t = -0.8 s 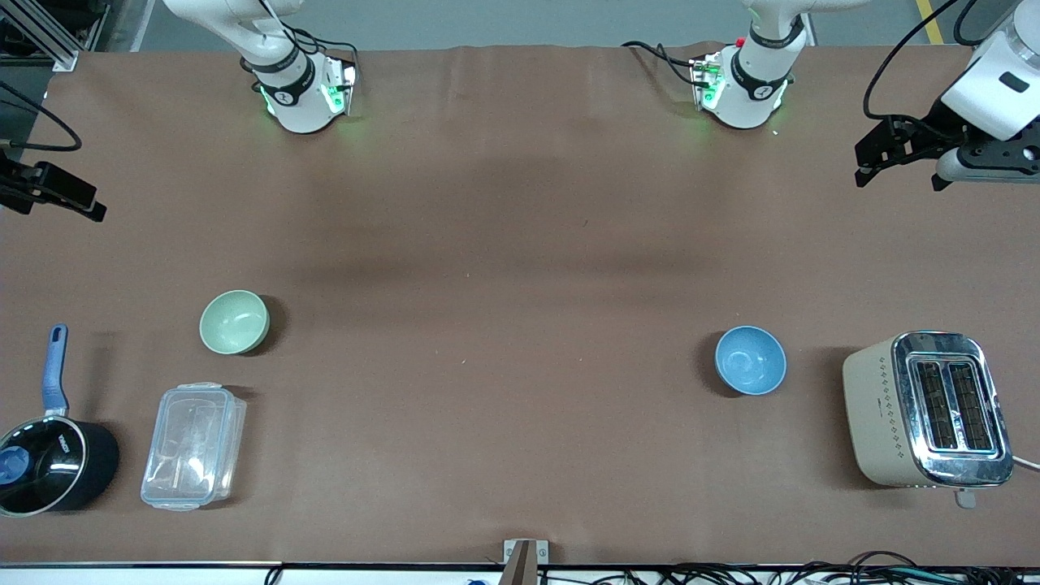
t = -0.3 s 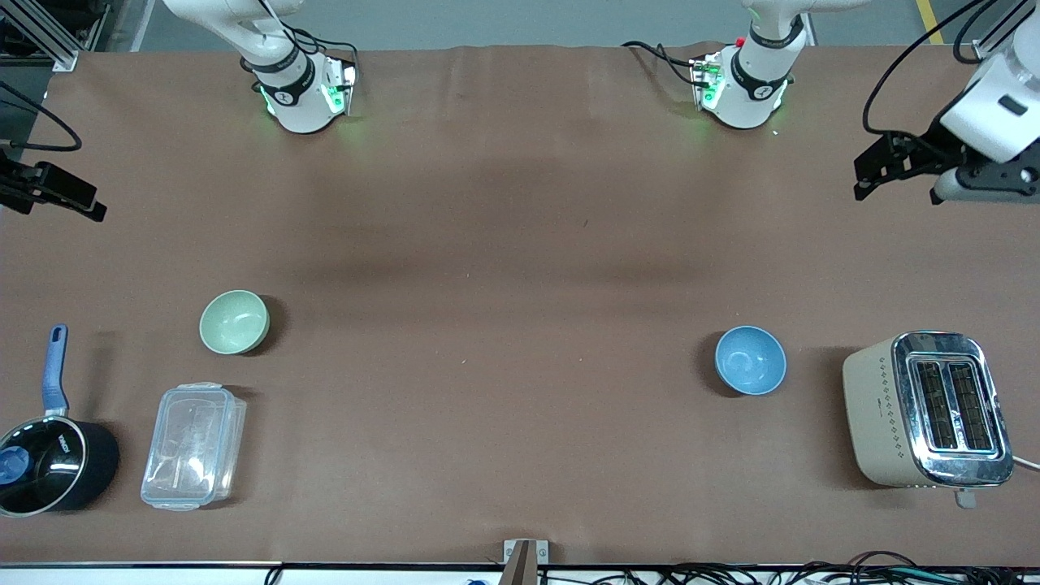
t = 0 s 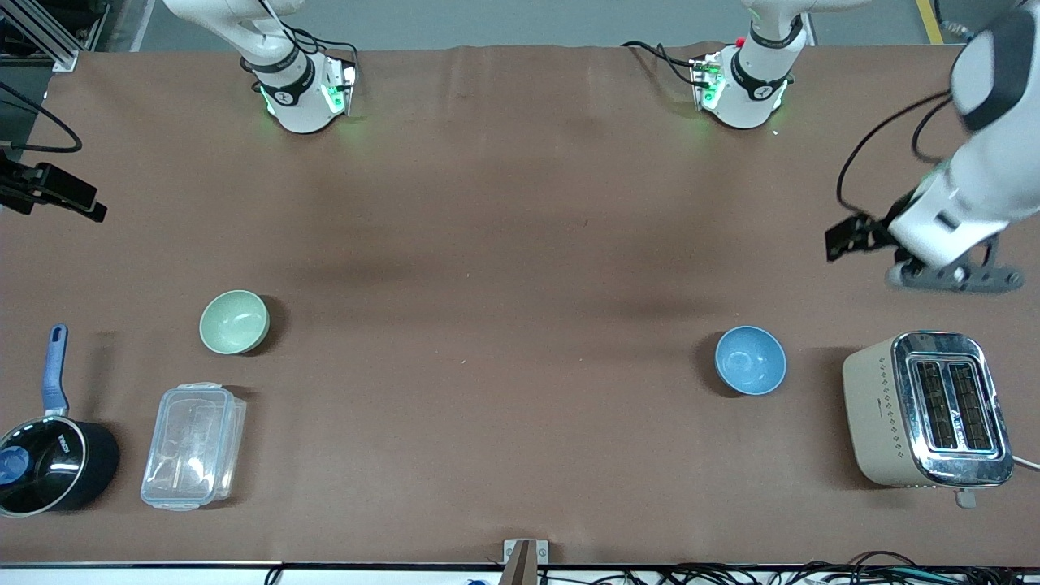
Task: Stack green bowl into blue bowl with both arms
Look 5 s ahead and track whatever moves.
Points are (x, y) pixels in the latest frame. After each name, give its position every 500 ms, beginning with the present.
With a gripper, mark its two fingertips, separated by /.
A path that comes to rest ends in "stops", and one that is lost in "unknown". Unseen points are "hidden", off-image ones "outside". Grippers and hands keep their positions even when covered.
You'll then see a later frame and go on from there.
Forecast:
green bowl: (234, 322) (234, 322) (234, 322) (234, 319) (240, 305) (230, 296) (266, 286) (364, 288) (471, 293) (494, 297) (496, 299)
blue bowl: (751, 359) (751, 359) (750, 359) (736, 354) (596, 312) (516, 291) (501, 301) stops
robot's left gripper: (831, 258)/(892, 261) (786, 341)/(835, 343) (764, 356)/(794, 357) (765, 357)/(767, 357) (626, 309)/(628, 309) (537, 283)/(539, 283) (522, 298)/(529, 296) (586, 348)/(629, 337) (780, 318)/(845, 314) (868, 250)/(942, 251) (897, 218)/(973, 219)
robot's right gripper: (36, 209)/(102, 215) (86, 283)/(140, 285) (173, 301)/(217, 303) (203, 304)/(239, 305) (217, 307)/(227, 307) (204, 297)/(206, 297) (224, 281)/(226, 281) (347, 272)/(349, 273) (458, 278)/(460, 279) (473, 285)/(475, 286) (470, 287)/(472, 288)

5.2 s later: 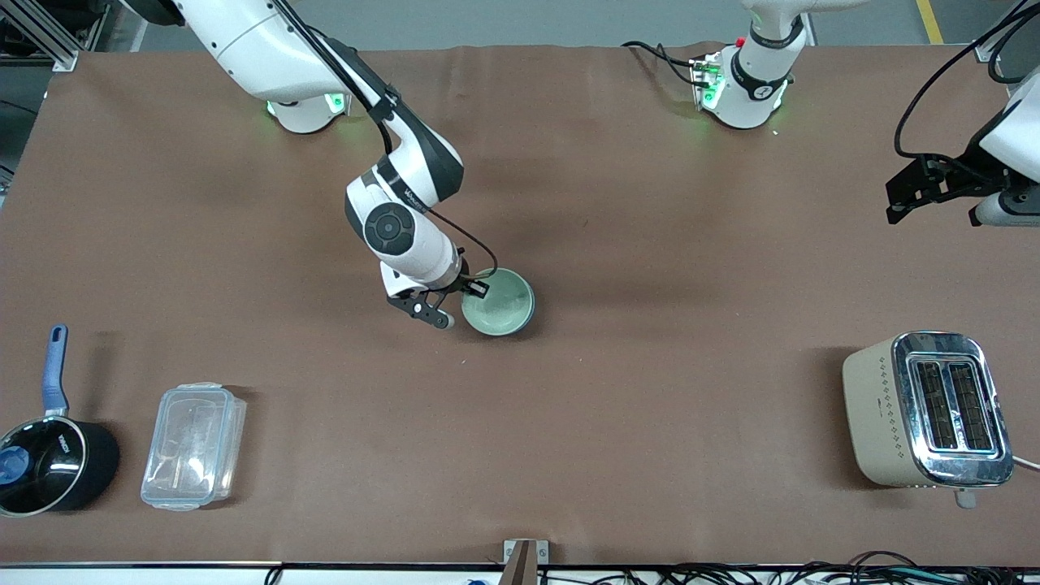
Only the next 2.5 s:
robot's left gripper: (893, 219)/(968, 220) (884, 230)/(958, 233) (880, 231)/(954, 234) (880, 231)/(954, 234) (869, 230)/(941, 234) (869, 229)/(941, 233)
robot's right gripper: (470, 289)/(472, 290) (469, 289)/(478, 293) (414, 267)/(454, 284) (208, 248)/(260, 267) (44, 195)/(108, 204) (28, 193)/(97, 200)

